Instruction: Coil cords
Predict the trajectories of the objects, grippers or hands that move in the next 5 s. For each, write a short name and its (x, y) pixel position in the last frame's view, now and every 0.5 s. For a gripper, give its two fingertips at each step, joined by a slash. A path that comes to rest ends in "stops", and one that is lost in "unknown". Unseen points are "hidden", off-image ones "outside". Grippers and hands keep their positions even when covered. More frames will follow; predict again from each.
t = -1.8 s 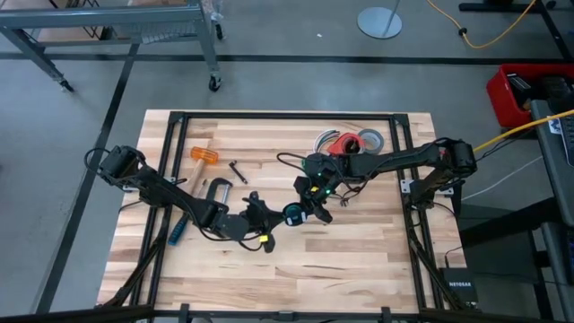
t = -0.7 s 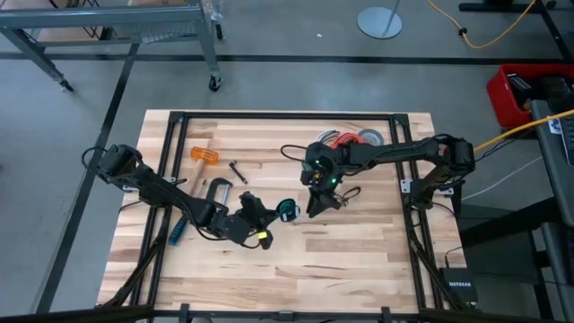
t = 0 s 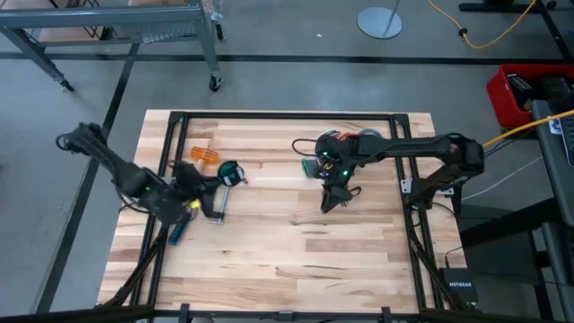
round black and teal tape measure: (231, 173) (214, 166) (223, 168) (231, 170) (245, 177) (260, 185) (272, 193) (274, 191) stops
robot's left gripper: (226, 179)/(226, 179) (211, 172)/(211, 172) (222, 183)/(222, 183) (230, 179)/(230, 179) (253, 187)/(253, 187) (269, 201)/(269, 201) (267, 206)/(267, 206) (267, 203)/(268, 203) (267, 209)/(269, 207) (268, 235)/(269, 234) (267, 225)/(267, 227)
robot's right gripper: (324, 213)/(322, 210) (353, 192)/(347, 185) (372, 164)/(370, 154) (388, 162)/(386, 151) (390, 162)/(388, 152) (391, 160)/(389, 150) (392, 168)/(389, 157) (393, 169)/(389, 158) (392, 171)/(389, 160) (396, 181)/(392, 171) (430, 179)/(425, 168)

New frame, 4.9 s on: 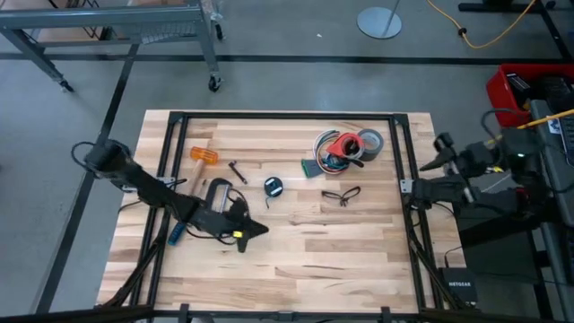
robot's left gripper: (269, 231)/(269, 232) (238, 190)/(238, 192) (219, 174)/(219, 176) (225, 172)/(225, 174) (225, 175)/(225, 177) (231, 188)/(231, 190) (231, 191)/(231, 192) (228, 190)/(229, 192) (228, 190)/(229, 192) (227, 186)/(227, 188) (221, 180)/(221, 181)
robot's right gripper: (422, 182)/(417, 171) (416, 185)/(412, 175) (380, 187)/(376, 177) (367, 190)/(363, 181) (361, 184)/(360, 175) (362, 197)/(359, 189) (354, 179)/(354, 172) (352, 174)/(353, 167) (352, 175)/(353, 168) (355, 192)/(354, 184) (355, 194)/(354, 185)

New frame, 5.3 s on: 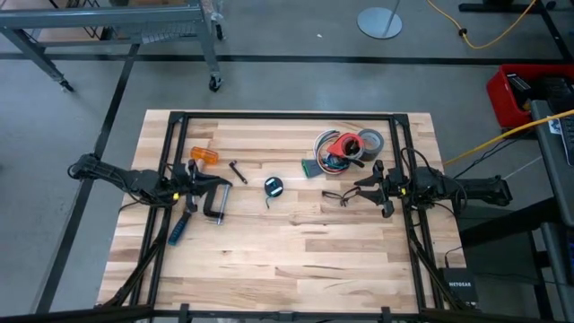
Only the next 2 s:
robot's left gripper: (220, 179)/(221, 180) (220, 173)/(221, 175) (220, 163)/(220, 164) stops

